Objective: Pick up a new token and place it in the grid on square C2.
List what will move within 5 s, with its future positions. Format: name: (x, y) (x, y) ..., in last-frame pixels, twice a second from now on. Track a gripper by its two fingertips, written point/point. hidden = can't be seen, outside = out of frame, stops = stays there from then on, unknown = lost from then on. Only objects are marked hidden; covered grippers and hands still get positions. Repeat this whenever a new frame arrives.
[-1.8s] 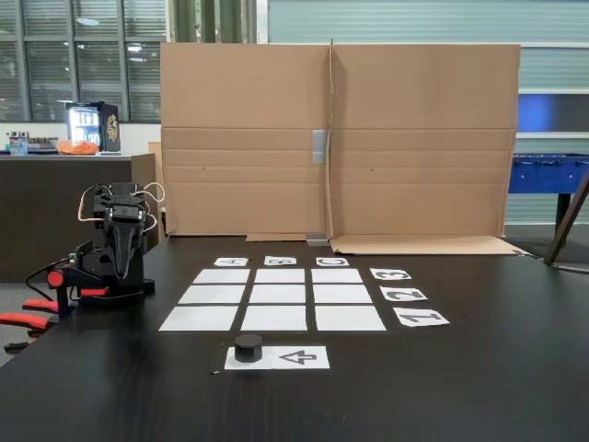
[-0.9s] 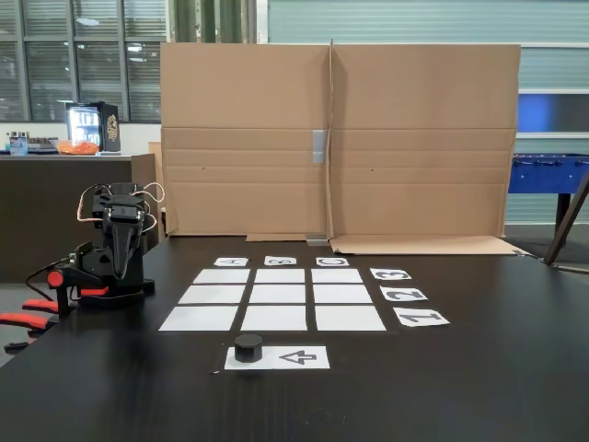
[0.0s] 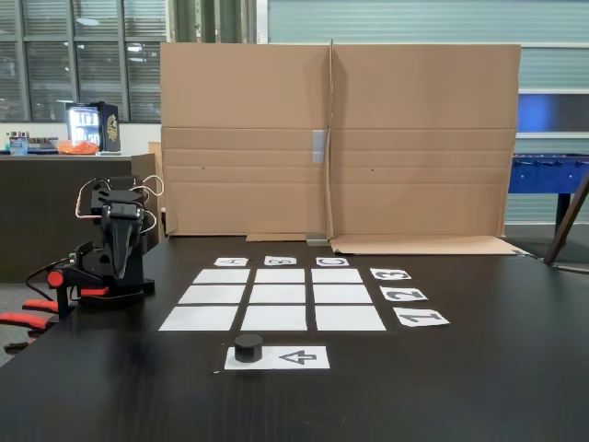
gripper: (118, 281)/(118, 276) (122, 264)/(125, 252) (135, 242)/(145, 221) (148, 239)/(165, 220) (175, 260)/(200, 250) (192, 278)/(223, 279) (210, 298)/(248, 306) (230, 310)/(271, 321) (237, 323)/(277, 339) (237, 335)/(275, 355) (233, 339)/(268, 362)

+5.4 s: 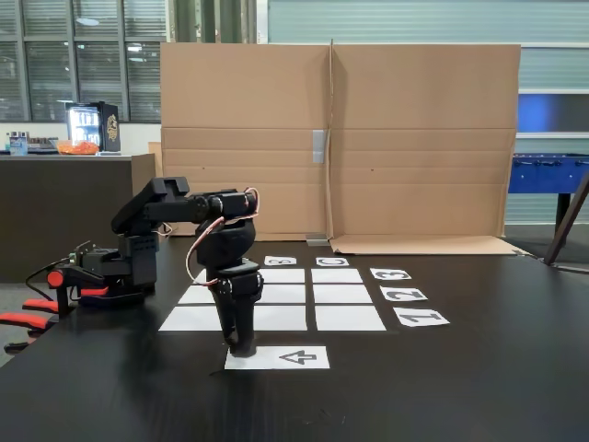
black cylindrical token: (243, 344) (243, 344) (249, 323) (268, 291) (290, 268) (307, 251) (318, 251) (325, 258) (329, 266) (331, 273) (333, 280)
gripper: (231, 349)/(244, 359) (231, 351)/(242, 358) (235, 328)/(245, 333) (256, 299)/(269, 301) (278, 276)/(294, 276) (299, 259)/(315, 257) (310, 254)/(326, 252) (315, 265)/(331, 263) (320, 273)/(336, 270) (321, 280)/(337, 278) (324, 285)/(340, 284)

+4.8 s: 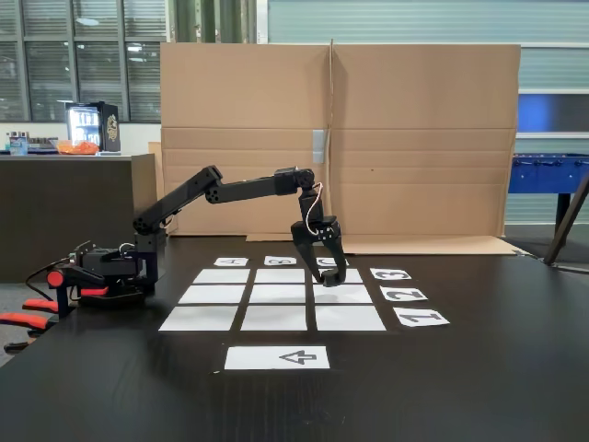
black cylindrical token: (332, 278) (334, 283) (335, 287) stops
gripper: (323, 285)/(339, 283) (323, 289)/(340, 288) (323, 290)/(354, 287) (326, 260)/(365, 251) (322, 231)/(366, 208) (286, 196)/(320, 158) (212, 181)/(219, 167) (146, 193)/(146, 193) (119, 212)/(119, 212) (103, 248)/(103, 248) (96, 276)/(96, 276)

